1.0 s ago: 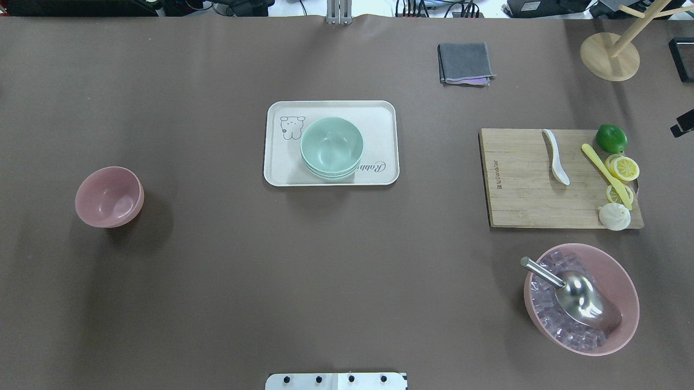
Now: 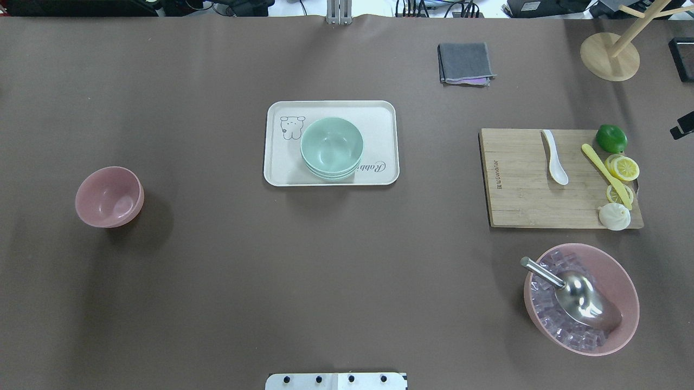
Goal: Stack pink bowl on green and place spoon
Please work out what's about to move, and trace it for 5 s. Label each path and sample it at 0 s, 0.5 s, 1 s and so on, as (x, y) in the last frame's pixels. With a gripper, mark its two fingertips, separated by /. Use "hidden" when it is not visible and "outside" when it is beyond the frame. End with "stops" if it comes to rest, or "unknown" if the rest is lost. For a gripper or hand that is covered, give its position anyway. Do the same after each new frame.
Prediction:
small pink bowl: (110, 197) (110, 197) (110, 197) (110, 197) (110, 197) (110, 197) (110, 197) (125, 191) (186, 153) (250, 126) (299, 124)
robot's left gripper: outside outside outside outside outside (44, 178)/(81, 180) (71, 198)/(97, 199) (91, 196)/(92, 196) (149, 154)/(151, 154) (233, 121)/(235, 121) (283, 120)/(284, 120)
robot's right gripper: (668, 132)/outside (667, 132)/outside (666, 130)/outside (646, 128)/(684, 116) (621, 124)/(656, 109) (572, 123)/(605, 109) (539, 131)/(573, 118) (536, 132)/(570, 120) (526, 133)/(560, 124) (527, 140)/(561, 134) (532, 149)/(566, 147)

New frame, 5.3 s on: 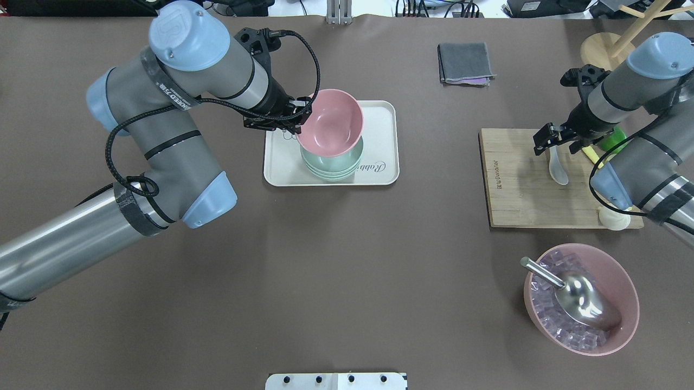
small pink bowl: (330, 122) (330, 128) (330, 133) stops
white ceramic spoon: (555, 159) (532, 148) (510, 136) (487, 125) (381, 115) (358, 133) (347, 149) stops
robot's left gripper: (295, 127)/(296, 127) (298, 129)/(299, 128) (285, 129)/(306, 125) (199, 140)/(239, 135) (120, 146)/(160, 145) (109, 147)/(149, 146) (107, 145)/(148, 143) (76, 147)/(117, 147) outside/(32, 142) outside outside
robot's right gripper: (534, 151)/(566, 149) (538, 152)/(559, 151) (537, 148)/(544, 148) (478, 111)/(485, 112) (376, 100)/(383, 103) (334, 108)/(342, 112) (352, 91)/(384, 108) (486, 86)/(523, 94) (620, 112)/(656, 106) (688, 123)/outside (682, 126)/outside

